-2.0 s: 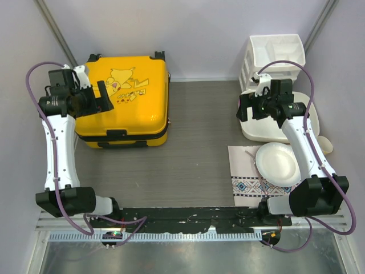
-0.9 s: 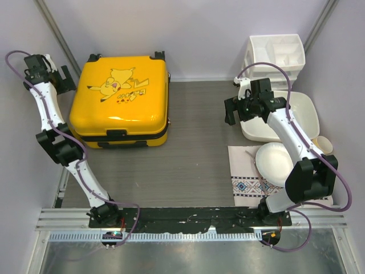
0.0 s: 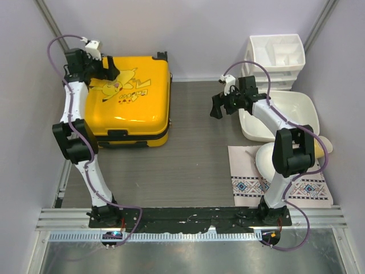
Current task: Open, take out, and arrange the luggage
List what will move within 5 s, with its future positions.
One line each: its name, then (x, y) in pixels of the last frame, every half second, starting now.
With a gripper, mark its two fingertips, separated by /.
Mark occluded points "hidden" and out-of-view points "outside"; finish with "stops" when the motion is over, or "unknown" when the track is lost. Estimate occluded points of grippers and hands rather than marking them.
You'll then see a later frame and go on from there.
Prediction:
yellow Pikachu suitcase: (122, 101) (122, 101) (127, 101) (133, 101) (135, 101) stops
robot's left gripper: (103, 70)/(119, 73) (81, 84)/(95, 79) (87, 86)/(100, 81) (99, 85)/(112, 80) stops
robot's right gripper: (211, 115)/(224, 108) (206, 121)/(218, 113) (205, 129)/(215, 120) (201, 131)/(206, 123) (187, 131)/(189, 125) (183, 131)/(184, 127) (182, 130)/(182, 128) (181, 133)/(182, 128) (180, 134)/(182, 129) (180, 129)/(181, 127) (182, 129)/(182, 129)

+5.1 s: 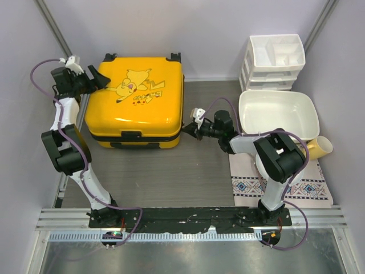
yellow Pikachu suitcase: (136, 102) (137, 107) (140, 113) (148, 111) (155, 108) (156, 106) (159, 107) (157, 108) (158, 109) (161, 108) (163, 107)
robot's left gripper: (99, 87)/(111, 82) (98, 96)/(111, 91) (99, 108)/(109, 101) (104, 114)/(114, 106) (116, 124)/(123, 113) (119, 125)/(128, 115) (99, 108)/(113, 102) (121, 140)/(132, 145) (142, 155)/(150, 164) (153, 157)/(161, 164) (159, 155)/(167, 162)
robot's right gripper: (182, 129)/(182, 129) (184, 138)/(184, 137) (186, 151)/(186, 151) (198, 131)/(198, 131) (198, 138)/(198, 137) (196, 131)/(196, 131) (209, 120)/(210, 119) (199, 131)/(199, 131) (197, 135)/(197, 135) (177, 155)/(177, 155) (172, 159)/(173, 159)

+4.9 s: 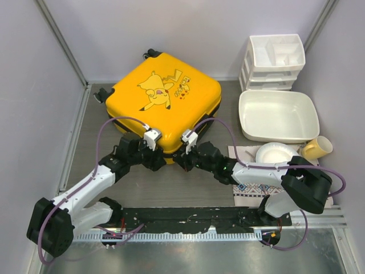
yellow Pikachu suitcase: (163, 107) (165, 106) (169, 105) (171, 103) (166, 102) (158, 101) (152, 101) stops
robot's left gripper: (158, 156)/(166, 162) (147, 148)/(156, 156) (97, 96)/(117, 97) (98, 85)/(111, 84) (111, 96)/(120, 99) (95, 116)/(110, 118) (115, 91)/(125, 98) (172, 141)/(176, 146) (180, 130)/(188, 138) (87, 103)/(99, 103) (105, 118)/(112, 120)
robot's right gripper: (173, 159)/(173, 159) (173, 158)/(173, 158) (195, 151)/(195, 151) (203, 147)/(203, 146) (202, 147)/(202, 147) (206, 120)/(206, 120) (202, 125)/(202, 125) (200, 129)/(200, 129) stops

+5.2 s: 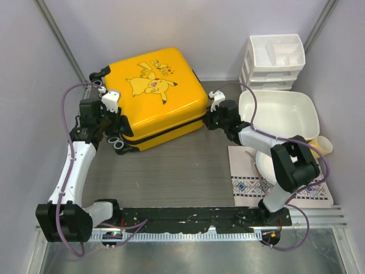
yellow Pikachu suitcase: (153, 99) (156, 99) (161, 99) (164, 97) (164, 96) (163, 96) (163, 96) (163, 96) (163, 96) (163, 97) (153, 98)
robot's left gripper: (115, 121)/(121, 123) (131, 126)/(137, 127) (146, 131)/(152, 133) (143, 125)/(154, 131) (103, 107)/(118, 113) (100, 108)/(116, 114) (97, 103)/(112, 109) (87, 95)/(105, 103) (99, 105)/(113, 110) (104, 111)/(112, 114) (104, 125)/(113, 125)
robot's right gripper: (202, 121)/(203, 121) (183, 131)/(183, 131) (178, 138)/(178, 138) (193, 130)/(193, 130) (195, 129)/(195, 129) (195, 129)/(195, 129) (195, 129)/(195, 129) (195, 129)/(195, 129) (195, 129)/(195, 129) (193, 129)/(194, 129) (194, 118)/(194, 118)

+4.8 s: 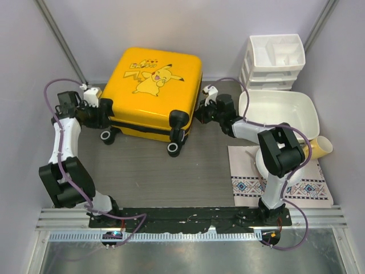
yellow Pikachu suitcase: (152, 97) (153, 99) (145, 97) (143, 97) (145, 98) (146, 98) (146, 98) (148, 99) (149, 99) (151, 99) (157, 100)
robot's left gripper: (103, 122)/(111, 123) (109, 129)/(117, 127) (114, 135)/(121, 131) (118, 137)/(123, 130) (120, 137)/(124, 129) (120, 137)/(124, 129) (126, 138)/(131, 131) (134, 141)/(139, 134) (136, 141)/(140, 134) (134, 142)/(140, 135) (95, 123)/(110, 121)
robot's right gripper: (193, 115)/(193, 115) (194, 135)/(194, 135) (190, 126)/(190, 126) (188, 123)/(189, 123) (184, 125)/(184, 125) (173, 130)/(174, 130) (161, 129)/(162, 129) (167, 133)/(167, 133) (150, 139)/(150, 139) (151, 139)/(152, 138) (170, 134)/(170, 134)

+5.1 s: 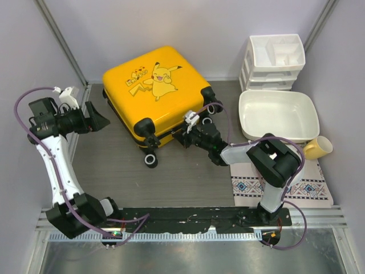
yellow Pikachu suitcase: (158, 99) (160, 99) (162, 99) (166, 98) (169, 102) (173, 102) (176, 102) (176, 102) (175, 102) (154, 98) (147, 100)
robot's left gripper: (95, 123)/(109, 121) (131, 142)/(134, 143) (158, 145)/(159, 145) (163, 142)/(167, 142) (104, 112)/(116, 109) (96, 93)/(102, 89) (114, 104)/(120, 102) (117, 103)/(122, 102) (118, 111)/(122, 110) (103, 119)/(103, 119) (99, 128)/(100, 127)
robot's right gripper: (174, 133)/(174, 133) (177, 135)/(177, 135) (167, 142)/(167, 142) (172, 140)/(172, 140) (180, 142)/(180, 142) (199, 140)/(200, 140) (200, 140)/(200, 140) (200, 140)/(200, 140) (200, 140)/(200, 139) (186, 123)/(186, 123) (180, 139)/(180, 139)

